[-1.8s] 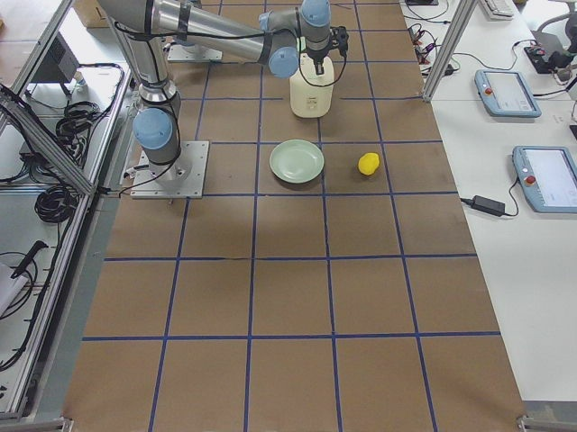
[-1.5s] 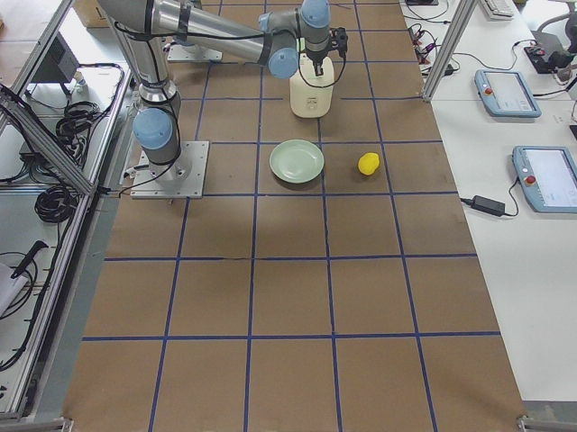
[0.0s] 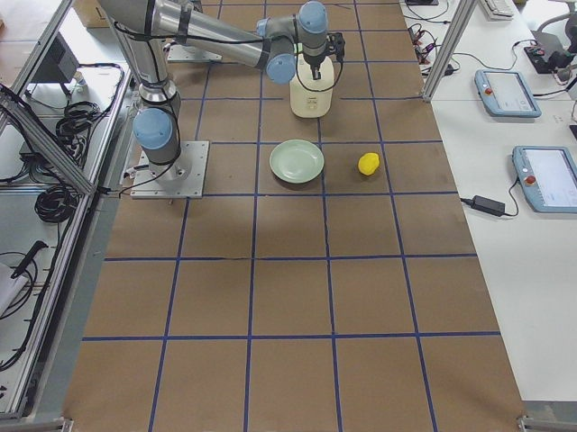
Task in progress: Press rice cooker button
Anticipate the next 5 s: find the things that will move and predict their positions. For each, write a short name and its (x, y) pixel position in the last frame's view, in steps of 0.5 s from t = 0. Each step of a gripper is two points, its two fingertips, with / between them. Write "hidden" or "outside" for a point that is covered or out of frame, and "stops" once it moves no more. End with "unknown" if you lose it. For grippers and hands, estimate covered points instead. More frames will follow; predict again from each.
black robot gripper: (317, 79)/(317, 77) (318, 80)/(318, 78) (318, 80)/(318, 79) (318, 74)/(318, 73) (318, 68)/(318, 66) (318, 65)/(318, 63) (317, 61)/(317, 59) (314, 59)/(314, 58) (311, 58)/(311, 56) stops

